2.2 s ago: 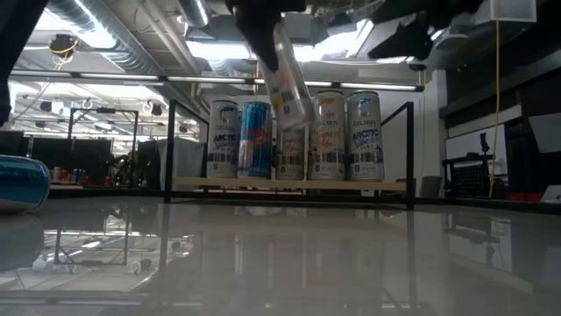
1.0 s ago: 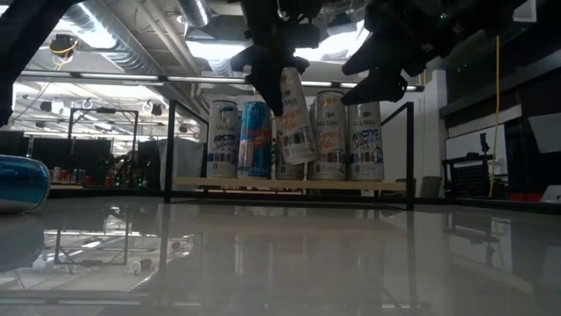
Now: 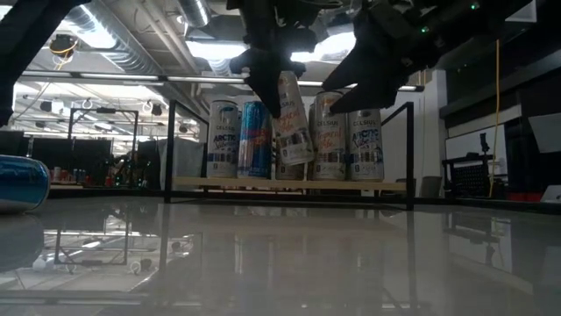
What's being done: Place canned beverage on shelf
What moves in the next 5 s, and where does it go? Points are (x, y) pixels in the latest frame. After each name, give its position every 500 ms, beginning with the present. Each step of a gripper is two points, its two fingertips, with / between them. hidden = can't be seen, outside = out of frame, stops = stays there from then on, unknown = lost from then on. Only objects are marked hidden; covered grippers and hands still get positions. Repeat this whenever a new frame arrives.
robot's right gripper: (323, 81)/(332, 105) (311, 111)/(328, 123) (293, 128)/(315, 134) (285, 139)/(309, 143) (284, 140)/(307, 144) (284, 140)/(307, 144) (278, 126)/(300, 135) (275, 122)/(297, 132) (279, 124)/(304, 132) stops

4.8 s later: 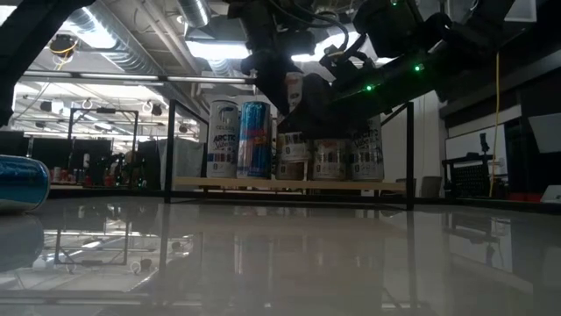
white and orange Celsius can: (295, 117) (293, 135) stops
robot's left gripper: (298, 113)/(289, 113) (299, 113)/(289, 113) (301, 107)/(291, 108) (296, 91)/(287, 90) (285, 76)/(277, 72) (282, 79)/(272, 60) (274, 97)/(269, 89) (270, 90)/(266, 81) (224, 64)/(218, 43) (121, 73)/(121, 61) (26, 117)/(52, 121)

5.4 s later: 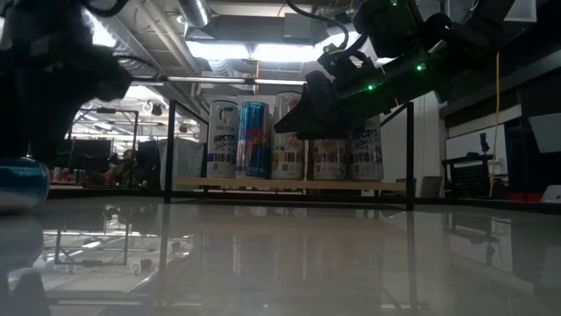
blue Red Bull can: (14, 184) (14, 184) (95, 172) (203, 140) (249, 101) (271, 66) (278, 55) (276, 57) (278, 64) (279, 71) (281, 81)
robot's left gripper: (10, 164)/(42, 162) outside/(24, 196) (121, 181)/(144, 165) (230, 111)/(248, 100) (257, 75)/(273, 62) (272, 36)/(286, 18) (275, 33)/(290, 13) (275, 33)/(291, 13) (285, 27)/(298, 4) (284, 28)/(299, 3) (280, 33)/(300, 3)
robot's right gripper: (276, 124)/(298, 132) (275, 123)/(297, 133) (275, 123)/(297, 133) (270, 119)/(285, 132) (262, 80)/(272, 106) (260, 61)/(268, 93) (260, 57)/(267, 86) (261, 63)/(266, 82) (261, 62)/(266, 82) (261, 62)/(266, 82) (268, 102)/(273, 117)

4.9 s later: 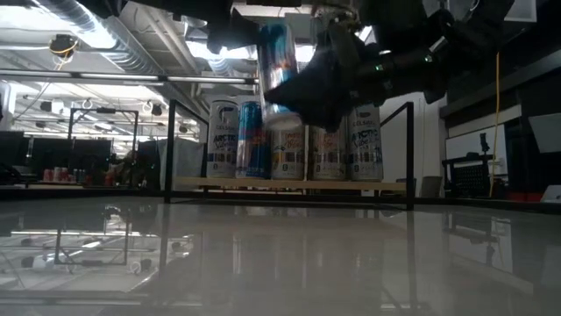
blue Red Bull can: (280, 76) (288, 97) (296, 118) (301, 132) (301, 132) (299, 134) (293, 128) (287, 122) (276, 117) (246, 118) (216, 120)
robot's left gripper: (280, 33)/(301, 2) (278, 48)/(298, 22) (266, 100)/(281, 66) (271, 121)/(294, 82) (276, 122)/(299, 80) (277, 121)/(294, 89) (278, 118)/(292, 93) (277, 118)/(290, 94) (267, 91)/(273, 66) (221, 86)/(224, 70) (212, 98)/(216, 87)
robot's right gripper: (265, 89)/(270, 106) (291, 145)/(291, 158) (305, 152)/(299, 167) (306, 153)/(299, 167) (305, 152)/(299, 167) (305, 154)/(299, 168) (304, 155)/(299, 169) (305, 151)/(298, 171) (324, 142)/(316, 162) (339, 135)/(329, 156) (339, 134)/(329, 155)

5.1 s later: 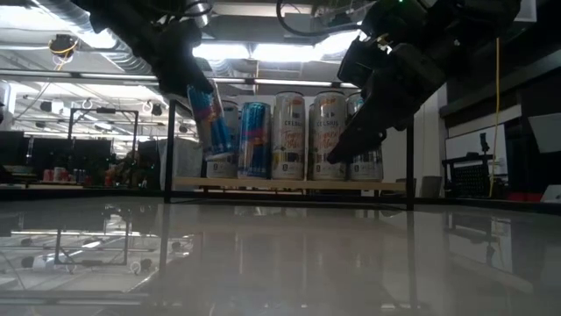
blue Red Bull can: (210, 120) (212, 126) (213, 133) (214, 139) (215, 139) (215, 139) (207, 139) stops
robot's left gripper: (210, 101)/(212, 91) (211, 115)/(214, 108) (212, 118)/(215, 111) (209, 121)/(209, 116) (211, 119)/(212, 115) (212, 119)/(213, 114) (212, 119)/(213, 113) (213, 94)/(215, 86) (188, 48)/(188, 35) (142, 10)/outside (143, 44)/(130, 27)
robot's right gripper: (339, 134)/(329, 155) (338, 135)/(329, 156) (338, 136)/(329, 156) (337, 137)/(329, 156) (337, 137)/(328, 156) (337, 137)/(328, 156) (337, 137)/(328, 156) (338, 119)/(329, 142) (391, 11)/(369, 50) outside outside

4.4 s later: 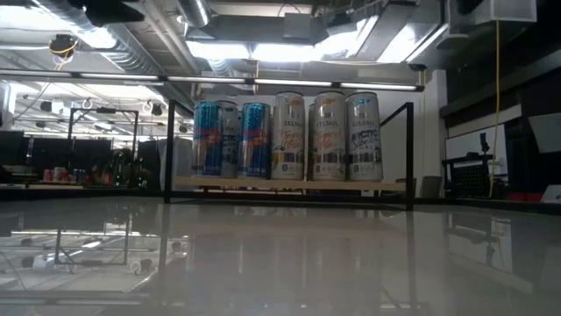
robot's left gripper: (149, 19)/(143, 2) (138, 36)/(124, 15) (155, 62)/(150, 55) (157, 85)/(155, 81) (157, 90)/(155, 86) (157, 88)/(154, 83) (149, 76)/(143, 71) (134, 60)/(124, 53) (145, 76)/(139, 74) stops
robot's right gripper: outside outside (455, 17)/(452, 20) (450, 42)/(450, 42) (446, 80)/(446, 80) stops

